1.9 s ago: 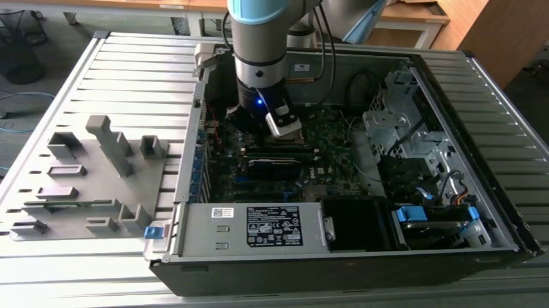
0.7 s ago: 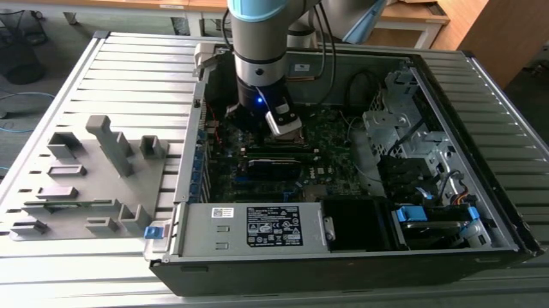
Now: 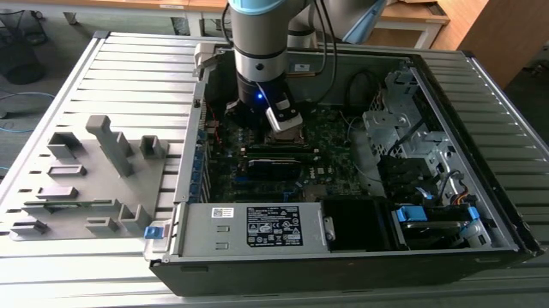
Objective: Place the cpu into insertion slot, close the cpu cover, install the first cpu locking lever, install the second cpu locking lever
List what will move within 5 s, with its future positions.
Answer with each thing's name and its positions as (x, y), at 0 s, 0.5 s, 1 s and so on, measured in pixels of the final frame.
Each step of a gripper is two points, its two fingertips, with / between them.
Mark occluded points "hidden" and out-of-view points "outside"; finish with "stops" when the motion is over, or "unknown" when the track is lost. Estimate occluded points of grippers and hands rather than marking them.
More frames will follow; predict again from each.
gripper: (263, 142)/(263, 142) (264, 140)/(263, 140) (264, 138)/(264, 138) (264, 137)/(264, 137) (264, 137)/(264, 137) (264, 137)/(264, 137) (268, 137)/(268, 137) (276, 137)/(275, 137) (279, 136)/(279, 136) (282, 133)/(282, 133) (284, 129)/(283, 129)

